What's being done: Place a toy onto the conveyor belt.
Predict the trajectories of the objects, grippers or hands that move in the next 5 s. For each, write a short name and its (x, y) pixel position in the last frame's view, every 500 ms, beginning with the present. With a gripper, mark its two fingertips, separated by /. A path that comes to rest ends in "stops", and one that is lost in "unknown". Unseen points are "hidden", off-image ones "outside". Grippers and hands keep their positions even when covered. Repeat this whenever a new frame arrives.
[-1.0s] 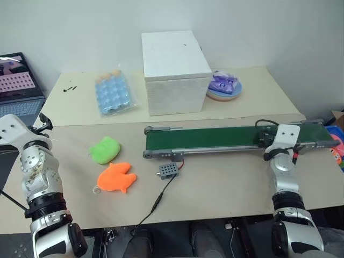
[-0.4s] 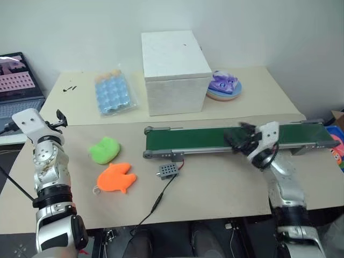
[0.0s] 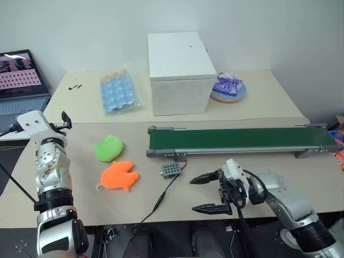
orange plush fish toy: (119, 176) (121, 175) (121, 175) (123, 175) (124, 174) (139, 160) (155, 143) (164, 133) (171, 135) (169, 135) (173, 137)
left gripper: (63, 111)/(64, 133) (39, 152)/(42, 166) (101, 173)/(106, 187) (114, 169)/(115, 186) (119, 168)/(118, 182) (135, 159)/(134, 167) (153, 144)/(152, 150) (165, 134)/(163, 140) (168, 132)/(168, 144) (164, 126)/(167, 145) (163, 125)/(167, 146)
right gripper: (190, 183)/(191, 209) (186, 183)/(188, 209) (185, 180)/(187, 205) (187, 175)/(187, 200) (189, 171)/(187, 196) (187, 168)/(184, 191) (186, 163)/(180, 184) (186, 164)/(178, 187) (185, 165)/(177, 187) (185, 164)/(177, 185) (186, 162)/(178, 183)

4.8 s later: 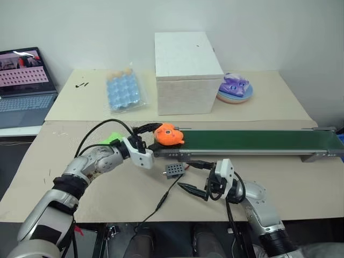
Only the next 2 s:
orange plush fish toy: (168, 135) (179, 139) (196, 141) (223, 140) (248, 139)
left gripper: (163, 125)/(166, 145) (163, 126)/(168, 148) (155, 116)/(163, 136) (145, 103)/(156, 117) (151, 109)/(160, 122)

